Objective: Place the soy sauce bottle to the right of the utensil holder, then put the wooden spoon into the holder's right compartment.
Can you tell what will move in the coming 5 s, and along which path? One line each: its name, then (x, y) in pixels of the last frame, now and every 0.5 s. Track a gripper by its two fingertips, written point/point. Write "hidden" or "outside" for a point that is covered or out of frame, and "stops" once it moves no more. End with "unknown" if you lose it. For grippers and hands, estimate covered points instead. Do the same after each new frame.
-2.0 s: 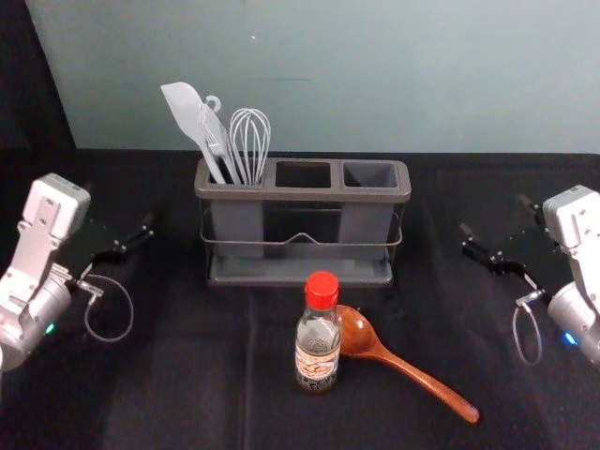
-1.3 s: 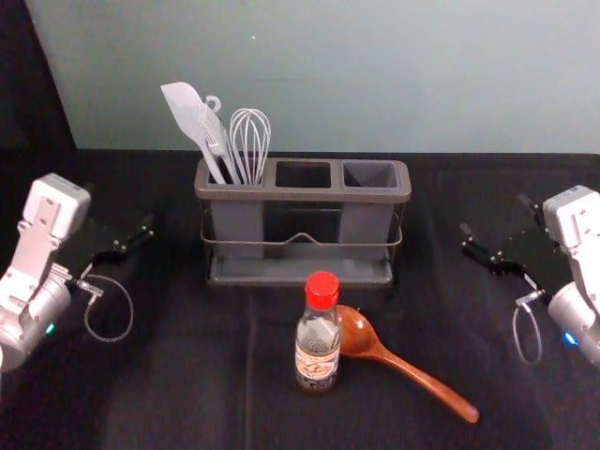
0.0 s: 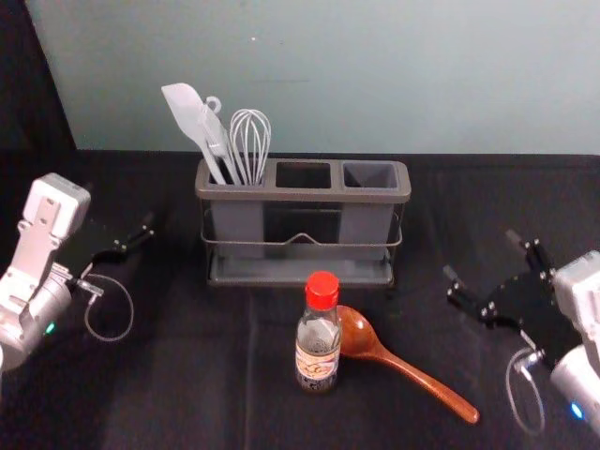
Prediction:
soy sauce bottle with red cap: (319, 336) (319, 336) (319, 336) (319, 336) (319, 335) (326, 327) (335, 320) (381, 308) (444, 292) (470, 287) (468, 281)
wooden spoon: (393, 360) (393, 360) (393, 360) (393, 360) (393, 359) (397, 349) stops
robot's right gripper: (452, 272)/(511, 237) (397, 306)/(453, 264) (326, 328)/(380, 277) (284, 309)/(335, 260) (293, 293)/(324, 264) (309, 283)/(330, 264) (319, 274)/(341, 254) (365, 260)/(387, 242) (444, 239)/(468, 224) (463, 236)/(487, 222) (463, 235)/(487, 221)

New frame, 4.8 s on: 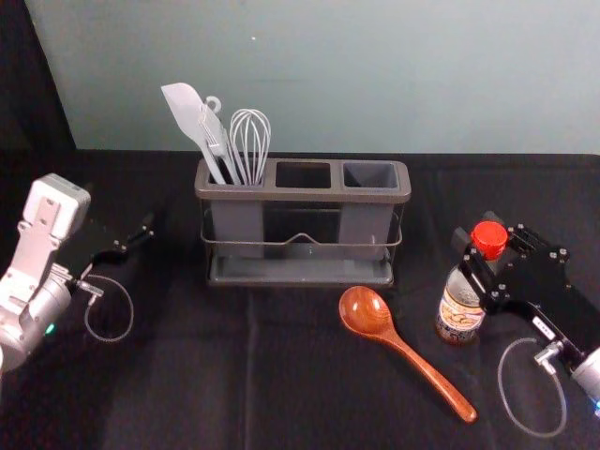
soy sauce bottle with red cap: (469, 286) (466, 274) (467, 232) (447, 217) (441, 219) (440, 223) (432, 223) stops
robot's right gripper: (462, 236)/(487, 222) (458, 224)/(481, 210) (461, 182)/(483, 170) (450, 168)/(470, 159) (445, 170)/(465, 162) (443, 175)/(463, 166) (435, 177)/(467, 163) (444, 164)/(500, 141) (432, 187)/(492, 158) (386, 277)/(439, 239) (370, 311)/(419, 274)

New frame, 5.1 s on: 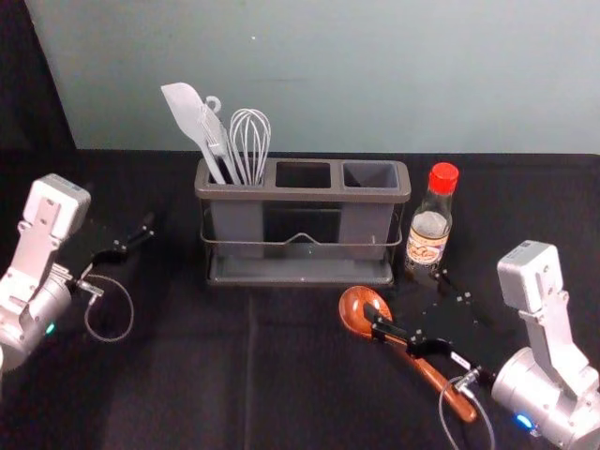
wooden spoon: (398, 345) (398, 345) (398, 345) (398, 345) (398, 345) (398, 345) (398, 345) (397, 342) (406, 315) (421, 272) (436, 229)
robot's right gripper: (371, 310)/(419, 273) (370, 314)/(417, 277) (363, 333)/(407, 294) (345, 337)/(386, 300) (348, 332)/(389, 296) (347, 332)/(388, 296) (346, 335)/(386, 299) (348, 329)/(382, 298) (358, 304)/(395, 273) (379, 254)/(422, 224) (399, 208)/(449, 175)

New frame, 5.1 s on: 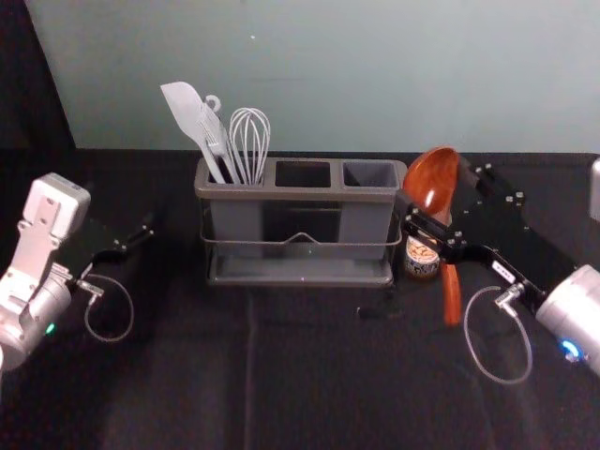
wooden spoon: (439, 220) (440, 217) (440, 208) (427, 166) (396, 92) (388, 72) (380, 91) (373, 121) (366, 150) (362, 155) (362, 160)
robot's right gripper: (405, 198)/(456, 165) (408, 193)/(461, 160) (408, 193)/(460, 160) (392, 141)/(444, 104) (361, 60)/(415, 23) (363, 32)/(416, 3) (356, 75)/(404, 47) (355, 107)/(400, 78) (349, 123)/(392, 94) (345, 129)/(388, 100) (346, 135)/(388, 106)

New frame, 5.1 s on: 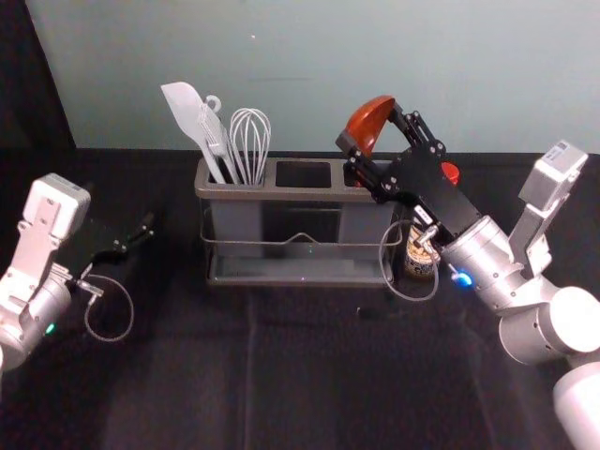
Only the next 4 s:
wooden spoon: (362, 161) (360, 179) stops
robot's right gripper: (346, 136)/(388, 107) (346, 138)/(397, 103) (352, 133)/(404, 99) (423, 86)/(482, 57) (510, 93)/(574, 78) (488, 175)/(543, 160) (480, 182)/(534, 164) stops

